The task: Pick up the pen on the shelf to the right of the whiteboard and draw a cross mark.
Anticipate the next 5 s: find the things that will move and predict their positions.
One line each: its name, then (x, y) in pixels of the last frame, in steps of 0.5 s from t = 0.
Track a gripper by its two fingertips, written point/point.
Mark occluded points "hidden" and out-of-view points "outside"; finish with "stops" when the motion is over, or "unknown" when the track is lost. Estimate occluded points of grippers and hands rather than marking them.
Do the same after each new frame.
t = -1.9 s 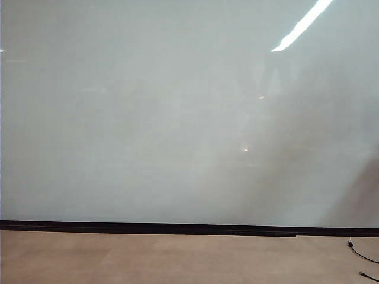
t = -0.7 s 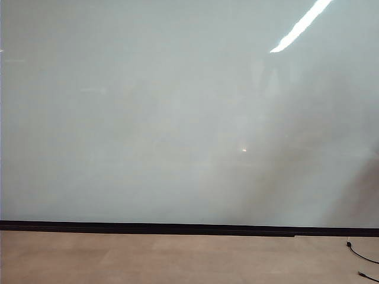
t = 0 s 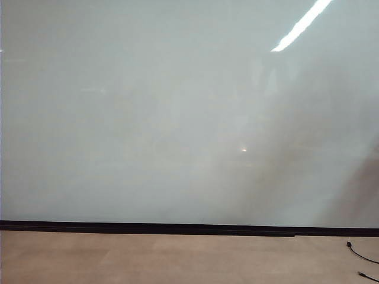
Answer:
black and white marker pen: hidden hidden hidden hidden hidden hidden hidden hidden (349, 78) (307, 86) (266, 96)
robot's right gripper: outside outside outside outside outside outside outside outside (369, 69)/(373, 70) (318, 75)/(322, 76) (279, 88)/(282, 89)

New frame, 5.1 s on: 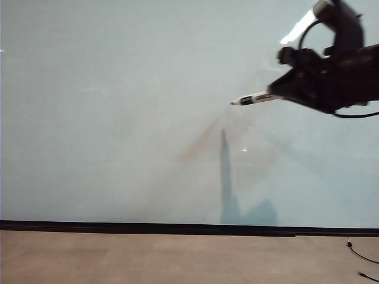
black and white marker pen: (262, 97) (238, 90) (233, 91) (232, 98) (233, 101) (235, 102) (239, 108) (249, 118) (251, 119) (255, 123) (256, 118)
robot's right gripper: (274, 89)/(277, 90) (243, 85)/(246, 87) (240, 87)/(242, 89) (237, 90)/(239, 93) (240, 95)/(243, 97) (241, 95)/(244, 97) (247, 102)/(250, 105) (256, 112)/(259, 114) (258, 113)/(262, 115) (263, 117)/(267, 119) (270, 108)/(273, 111)

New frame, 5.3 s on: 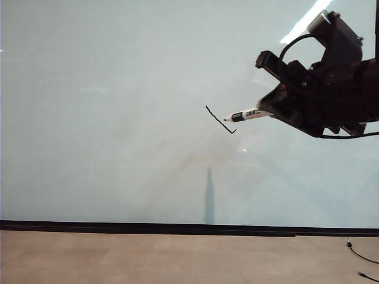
black and white marker pen: (255, 113) (233, 119) (229, 120) (229, 115) (225, 117) (231, 111) (237, 103) (243, 96) (250, 87) (260, 74) (290, 69)
robot's right gripper: (263, 106)/(267, 108) (236, 108)/(239, 109) (229, 115)/(232, 114) (233, 108)/(236, 107) (229, 108)/(232, 108) (234, 103)/(238, 102) (242, 95)/(245, 94) (248, 85)/(251, 84) (254, 75)/(258, 74) (255, 73)/(259, 71) (294, 52)/(298, 50)

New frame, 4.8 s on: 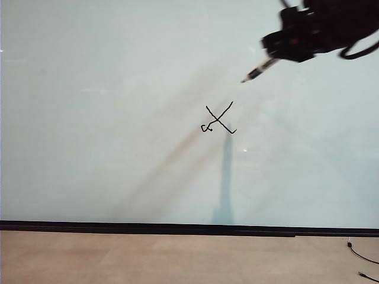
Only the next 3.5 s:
black and white marker pen: (266, 65) (310, 78) (346, 91) (372, 103) hidden hidden hidden hidden
robot's right gripper: (272, 52)/(276, 50) (323, 74)/(327, 73) (362, 71)/(367, 70) outside outside outside outside outside

